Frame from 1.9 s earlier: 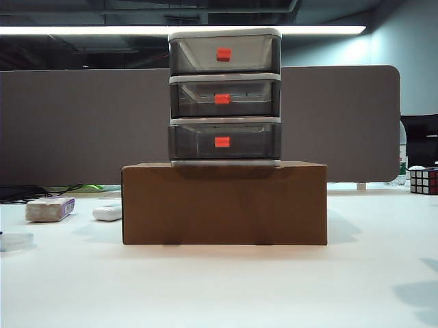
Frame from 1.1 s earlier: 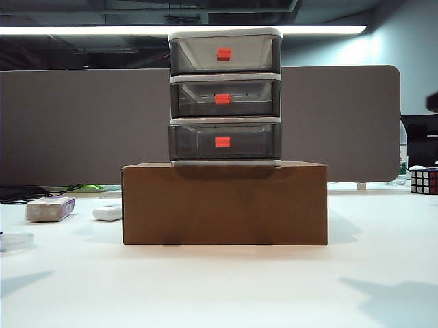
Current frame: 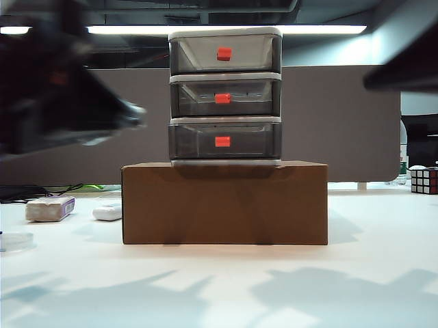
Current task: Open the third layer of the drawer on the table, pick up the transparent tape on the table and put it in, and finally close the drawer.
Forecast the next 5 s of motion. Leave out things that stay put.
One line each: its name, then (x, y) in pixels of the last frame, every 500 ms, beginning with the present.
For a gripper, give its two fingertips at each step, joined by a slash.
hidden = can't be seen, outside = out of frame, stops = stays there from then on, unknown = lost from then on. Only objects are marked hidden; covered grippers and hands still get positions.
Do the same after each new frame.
robot's left gripper: (117, 126)/(143, 117) (214, 160)/(242, 157) (215, 138)/(243, 137) (207, 142)/(234, 142) (221, 141)/(231, 141) (225, 141)/(229, 141) (221, 137)/(226, 137) (200, 123)/(208, 123) (20, 37)/(27, 34) (26, 123)/(29, 123) outside
robot's right gripper: (367, 77)/(367, 77) (325, 58)/(325, 58) (303, 88)/(303, 88) (302, 87)/(302, 87) (302, 87)/(302, 87) (262, 57)/(262, 57) (246, 63)/(246, 63) (246, 63)/(246, 63) (242, 67)/(242, 67) (241, 75)/(241, 75) (242, 78)/(242, 78)

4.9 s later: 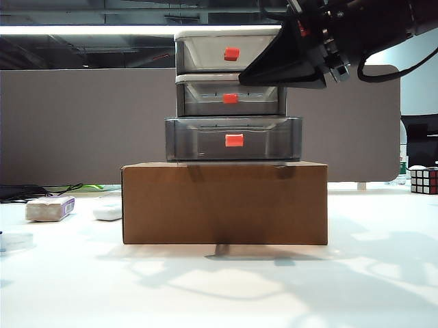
transparent tape roll: (12, 242) (12, 242) (12, 242) (13, 242) (13, 243) (43, 187) (126, 73) (184, 80) (211, 106) (211, 104) (210, 137)
robot's left gripper: outside outside outside (2, 242)/(25, 254) (10, 245)/(24, 252) (35, 191)/(49, 196) (135, 44)/(149, 47) (211, 79)/(226, 81) (214, 101)/(231, 106) (211, 98)/(238, 102) (210, 100)/(239, 99)
robot's right gripper: (242, 77)/(242, 77) (242, 80)/(242, 80) (240, 79)/(240, 79) (239, 78)/(239, 78) (240, 82)/(240, 82) (240, 81)/(240, 81) (242, 70)/(242, 70) (252, 31)/(252, 31) (259, 13)/(259, 13) stops

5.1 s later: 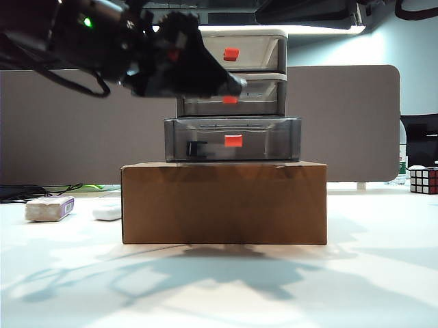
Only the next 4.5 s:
robot's left gripper: (210, 94)/(239, 92) (215, 125)/(217, 123) (204, 138)/(206, 138) (203, 135)/(205, 135) (120, 60)/(122, 59) (28, 93)/(30, 92) (10, 89)/(13, 89) outside outside outside
robot's right gripper: (259, 14)/(259, 14) outside (226, 48)/(226, 48) (229, 52)/(229, 52) outside outside (425, 91)/(425, 91) outside outside outside

